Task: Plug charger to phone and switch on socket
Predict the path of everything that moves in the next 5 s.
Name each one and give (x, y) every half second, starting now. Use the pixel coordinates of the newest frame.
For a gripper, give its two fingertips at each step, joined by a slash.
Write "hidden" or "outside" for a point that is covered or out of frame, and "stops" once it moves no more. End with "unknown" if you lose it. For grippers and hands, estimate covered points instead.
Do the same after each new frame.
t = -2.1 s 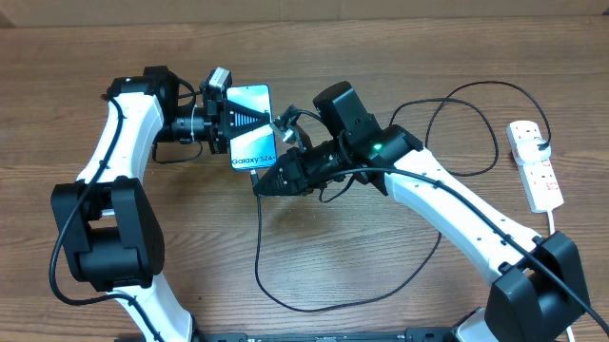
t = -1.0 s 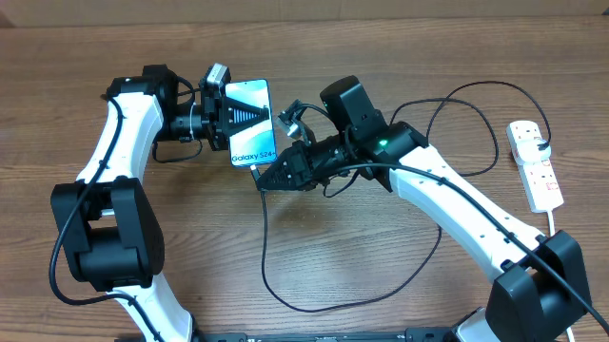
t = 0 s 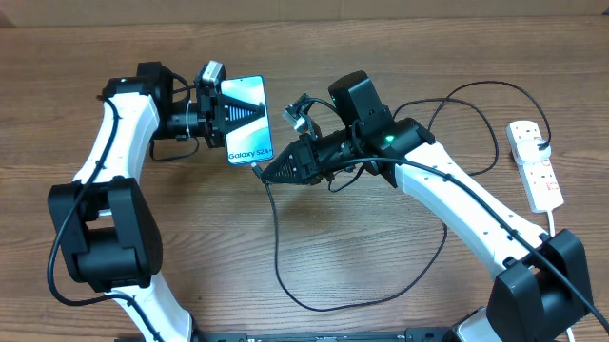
Galaxy S24+ phone: (247, 120) (242, 119) (226, 137) (214, 151) (209, 159) (209, 159) (209, 159) (209, 159) (211, 156) stops
black charger cable plug: (259, 172) (267, 165) (270, 169) (272, 171) (272, 171) (275, 173) (277, 176) (360, 152) (444, 126) (415, 158) (382, 187)
robot's left gripper: (261, 112)/(261, 112) (256, 111)/(256, 111) (237, 133)/(237, 133) (225, 154)/(225, 154) (221, 159)/(221, 158) (221, 159)/(221, 159) (221, 159)/(221, 159) (221, 160)/(221, 160) (221, 158)/(221, 158) (222, 154)/(222, 154) (223, 152)/(223, 152)
robot's right gripper: (266, 178)/(266, 178) (278, 180)/(278, 180) (299, 174)/(324, 176) (278, 175)/(303, 173) (265, 179)/(288, 174) (265, 180)/(284, 177) (281, 182)/(281, 182) (367, 176)/(367, 176) (474, 123)/(474, 123) (404, 177)/(404, 177) (379, 200)/(379, 200)

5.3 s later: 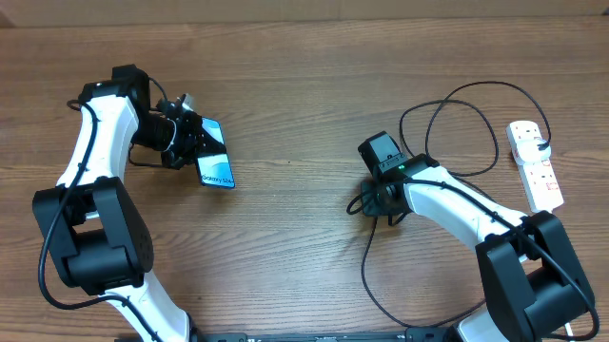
Galaxy S24+ phone: (213, 152) (213, 152) (213, 152) (213, 152) (213, 152) (217, 147) (221, 141) (224, 138) (228, 125) (237, 121) (244, 120)
black charger cable plug: (378, 193) (380, 192) (383, 190) (383, 188) (383, 188) (382, 188) (381, 187) (379, 185) (342, 177) (304, 180) (278, 183)
robot's left gripper: (223, 152)/(223, 152) (223, 151)/(223, 151) (223, 151)/(223, 151) (223, 151)/(223, 151) (223, 152)/(223, 152) (227, 148)/(227, 148) (238, 134)/(238, 134) (239, 133)/(239, 133) (244, 118)/(244, 118) (255, 111)/(255, 111) (258, 111)/(258, 111)
robot's right gripper: (378, 204)/(379, 204) (366, 201)/(385, 201) (364, 198)/(390, 200) (381, 198)/(391, 199) (383, 198)/(386, 199) (382, 197)/(382, 197) (377, 194)/(384, 195) (381, 191)/(381, 191) (346, 182)/(346, 182) (296, 193)/(296, 193) (282, 184)/(282, 184)

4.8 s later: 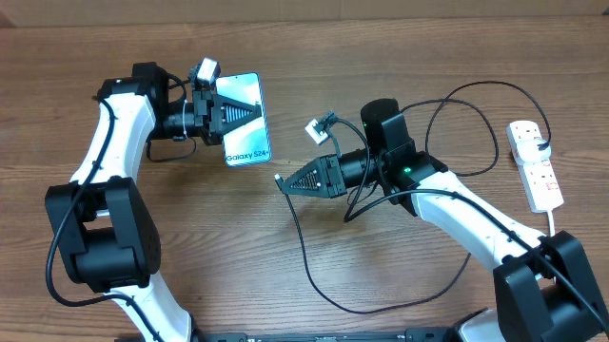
black charger cable plug: (282, 184) (273, 181) (264, 177) (261, 169) (254, 175) (252, 173) stops
robot's right gripper: (284, 187)/(284, 187) (275, 184)/(275, 184) (267, 181)/(267, 181) (264, 173)/(264, 173) (257, 179)/(257, 179) (255, 177)/(255, 177) (255, 173)/(255, 173) stops

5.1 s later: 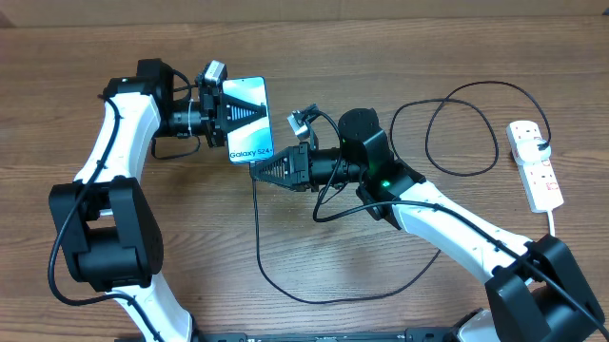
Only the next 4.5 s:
Galaxy S24+ phone: (248, 120) (249, 123) (249, 124) (257, 129) (257, 131) (257, 133) (256, 134) (256, 135) (256, 135) (262, 136)
black charger cable plug: (252, 168) (254, 170) (254, 172) (260, 177) (259, 179) (259, 180) (259, 181) (259, 181) stops
robot's left gripper: (265, 114)/(265, 113) (266, 116)/(266, 116) (266, 119)/(266, 119) (273, 123)/(273, 123) (272, 127)/(273, 126) (272, 128)/(272, 128) stops
robot's right gripper: (256, 170)/(256, 170) (258, 170)/(258, 170) (256, 170)/(259, 172) (277, 144)/(291, 156) (322, 167)/(347, 188) (355, 193)/(391, 212) (358, 193)/(394, 211) (373, 202)/(375, 203) (332, 188)/(342, 192) (295, 192)/(300, 190)

